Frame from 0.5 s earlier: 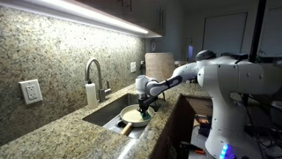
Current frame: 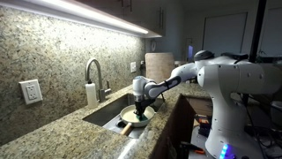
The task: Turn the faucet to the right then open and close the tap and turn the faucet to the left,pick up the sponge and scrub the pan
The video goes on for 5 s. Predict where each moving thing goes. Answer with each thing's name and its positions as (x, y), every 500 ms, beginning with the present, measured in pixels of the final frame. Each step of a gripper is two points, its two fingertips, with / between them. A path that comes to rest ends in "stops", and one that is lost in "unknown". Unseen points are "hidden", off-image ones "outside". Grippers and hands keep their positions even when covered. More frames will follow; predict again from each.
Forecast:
green sponge: (142, 117) (140, 118) (138, 118) (138, 118) (138, 118) (138, 118) (138, 118) (138, 118) (137, 118) (134, 118) (130, 118)
gripper: (141, 118)/(141, 118) (131, 121)/(131, 121) (125, 120)/(125, 120) (128, 118)/(128, 118) (132, 118)/(132, 118) (137, 119)/(137, 119) (138, 119)/(138, 119) (139, 120)/(139, 120) (138, 119)/(138, 120) (134, 119)/(133, 119) (128, 119)/(128, 119)

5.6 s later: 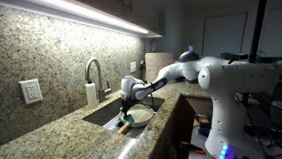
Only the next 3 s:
gripper: (125, 114)/(125, 114) (126, 112)/(126, 113) (125, 112)/(125, 112) (128, 112)/(128, 112) (132, 109)/(132, 109) (134, 108)/(134, 108) (134, 105)/(132, 106)

